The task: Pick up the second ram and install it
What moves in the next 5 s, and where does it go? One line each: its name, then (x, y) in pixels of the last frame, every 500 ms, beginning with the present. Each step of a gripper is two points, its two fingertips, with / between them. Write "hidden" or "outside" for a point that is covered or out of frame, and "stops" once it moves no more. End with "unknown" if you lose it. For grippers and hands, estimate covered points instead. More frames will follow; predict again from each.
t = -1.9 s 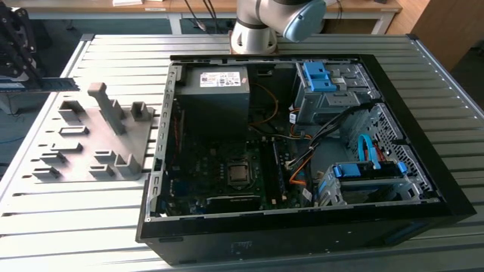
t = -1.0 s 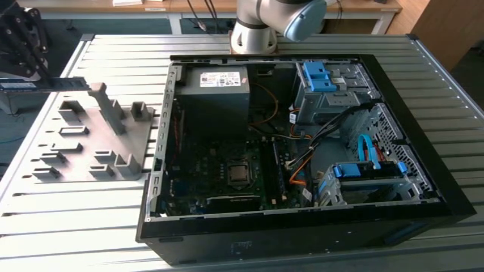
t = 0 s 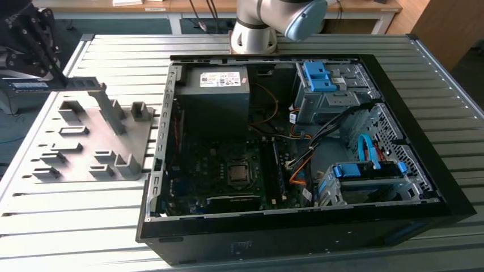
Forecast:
blue RAM stick: (52, 85) (58, 84) (65, 84) (73, 84) (81, 84) (87, 83) (94, 83) (100, 83) (106, 83) (112, 83) (118, 83)
gripper: (62, 87)/(61, 89) (68, 87)/(67, 88) (74, 87)/(73, 88) (82, 86)/(81, 88) (90, 86)/(89, 88) (96, 86)/(96, 88) (102, 86)/(101, 88) (108, 86)/(107, 88) (113, 86)/(113, 87) (119, 86)/(119, 87) (126, 85)/(125, 87)

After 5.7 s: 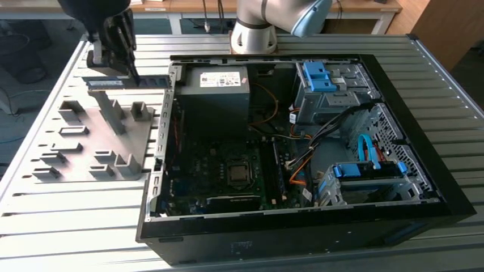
blue RAM stick: (127, 82) (133, 82) (140, 82) (146, 82) (154, 82) (163, 82) (173, 81) (182, 81) (191, 81) (200, 81) (207, 81)
gripper: (134, 85)/(134, 87) (140, 85)/(140, 87) (146, 85)/(146, 87) (153, 85)/(153, 87) (160, 85)/(160, 86) (169, 85)/(169, 86) (179, 84)/(179, 86) (188, 84)/(188, 86) (198, 84)/(198, 86) (206, 84)/(206, 86) (213, 84)/(213, 86)

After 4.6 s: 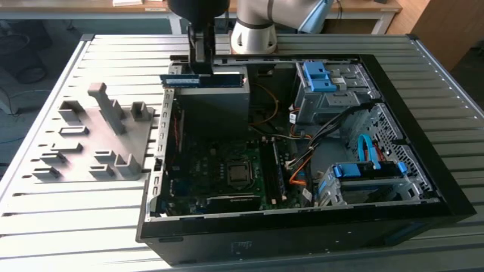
blue RAM stick: (202, 81) (209, 81) (215, 81) (221, 80) (227, 80) (234, 80) (240, 80) (247, 80) (250, 81) (250, 83) (251, 87)
gripper: (207, 84)/(207, 86) (214, 84)/(214, 86) (221, 84)/(221, 85) (227, 84)/(227, 85) (233, 84)/(233, 85) (239, 84)/(239, 85) (245, 83)/(245, 85) (252, 83)/(252, 85) (254, 83)/(254, 85) (255, 85)/(255, 87) (255, 89)/(255, 90)

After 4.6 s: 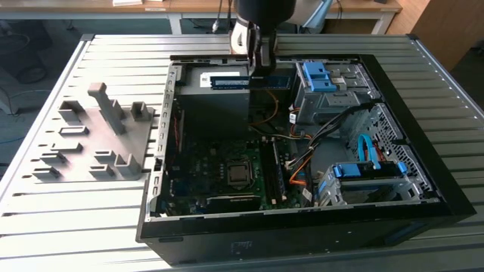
blue RAM stick: (250, 83) (251, 88) (253, 93) (256, 98) (258, 104) (258, 108) stops
gripper: (255, 86)/(255, 87) (255, 91)/(255, 92) (257, 97)/(257, 98) (262, 100)/(262, 102) (263, 107)/(263, 109) (263, 112)/(264, 114) stops

